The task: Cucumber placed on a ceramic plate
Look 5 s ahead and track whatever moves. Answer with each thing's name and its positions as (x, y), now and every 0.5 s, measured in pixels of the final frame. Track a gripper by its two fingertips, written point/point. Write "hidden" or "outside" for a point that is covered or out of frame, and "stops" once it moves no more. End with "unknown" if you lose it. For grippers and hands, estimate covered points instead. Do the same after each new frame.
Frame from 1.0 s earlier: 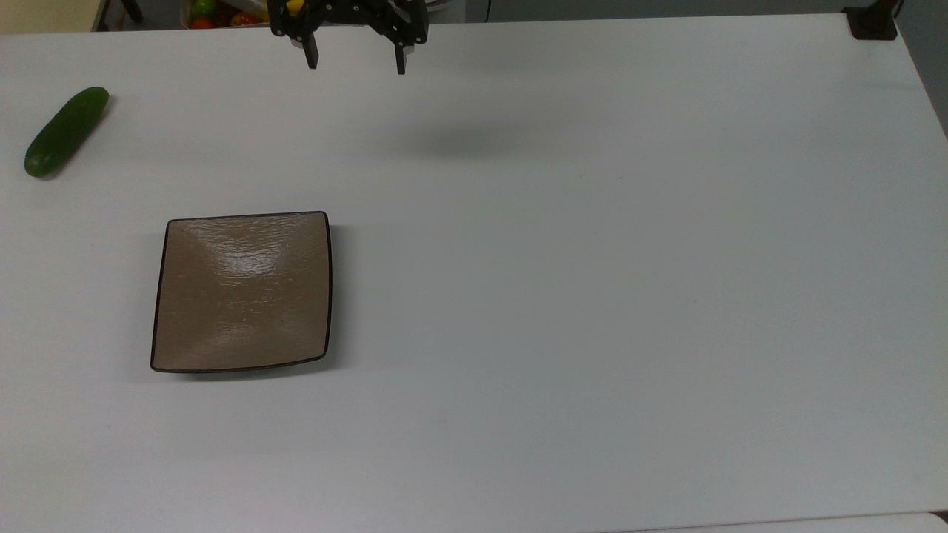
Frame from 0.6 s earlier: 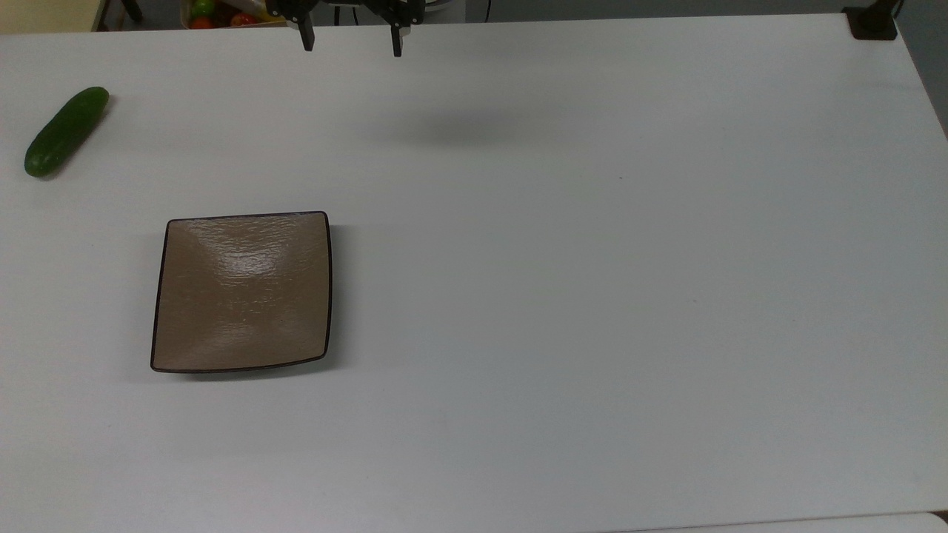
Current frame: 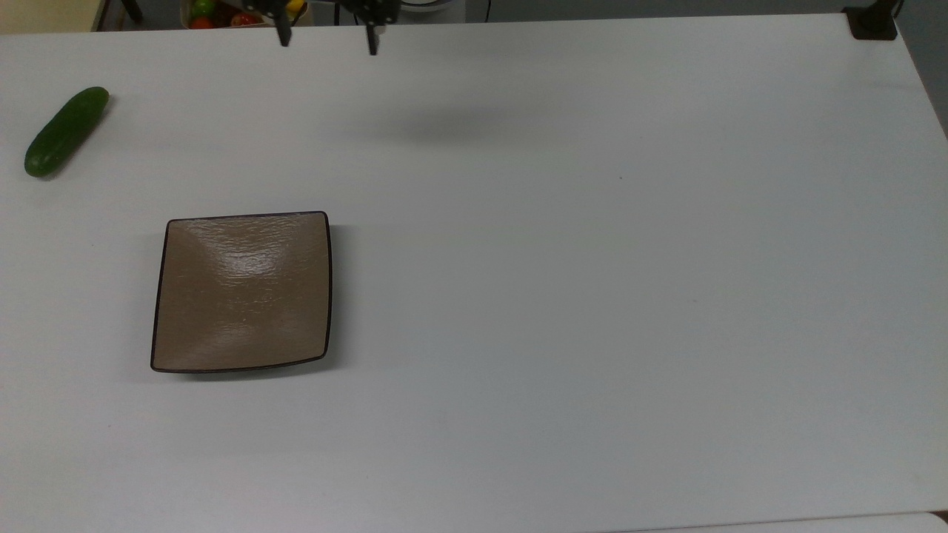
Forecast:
green cucumber: (65, 132) (65, 132) (65, 132) (65, 132) (65, 132) (55, 134) (38, 139) (109, 209) (224, 267) (235, 280) (264, 291)
gripper: (286, 41)/(366, 49) (136, 1)/(212, 19) outside/(97, 25) (16, 64)/(69, 91) (37, 128)/(87, 153) (49, 141)/(72, 153) (21, 145)/(44, 158) (72, 221)/(101, 233) (215, 283)/(245, 292) (207, 279)/(271, 299) (202, 254)/(265, 277)

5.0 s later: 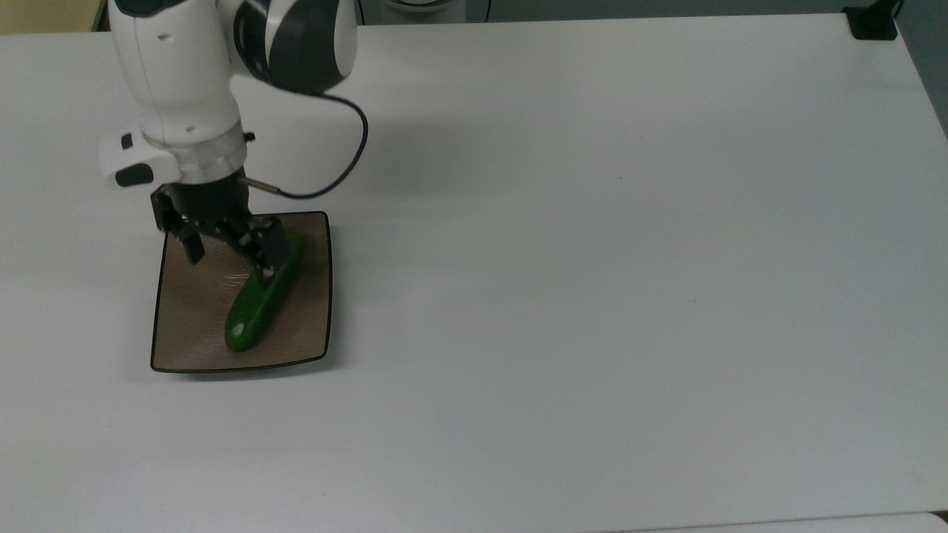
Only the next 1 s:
gripper: (201, 261)/(264, 284) (247, 135)/(318, 155) (312, 73)/(388, 83)

